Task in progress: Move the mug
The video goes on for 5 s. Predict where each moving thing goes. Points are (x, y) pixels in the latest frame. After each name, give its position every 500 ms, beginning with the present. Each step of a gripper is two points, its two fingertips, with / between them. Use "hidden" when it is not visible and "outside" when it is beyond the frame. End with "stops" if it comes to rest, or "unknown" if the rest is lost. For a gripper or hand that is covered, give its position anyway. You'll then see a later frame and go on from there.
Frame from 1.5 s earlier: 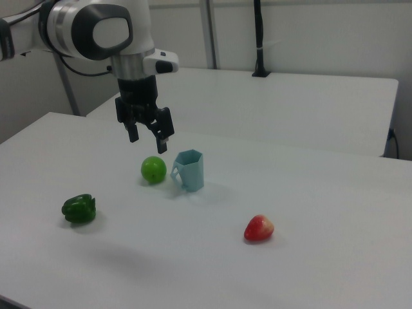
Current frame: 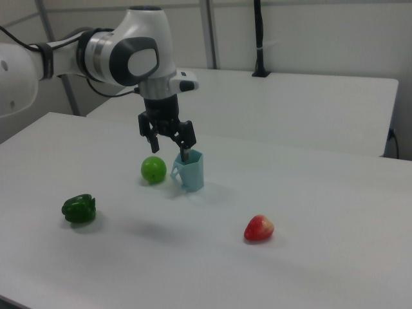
light blue hexagonal mug: (189, 171) (189, 171) (189, 171) (189, 171) (191, 170) (192, 167) (188, 156) (165, 174) (148, 193) (147, 199) (145, 205)
gripper: (187, 160)/(160, 152) (183, 170)/(160, 161) (185, 182)/(167, 171) (188, 186)/(172, 175) (186, 188)/(176, 181) (184, 185)/(179, 182) (182, 173)/(177, 170) (155, 181)/(150, 179) (132, 218)/(127, 215) (133, 222)/(128, 219) (136, 225)/(119, 216)

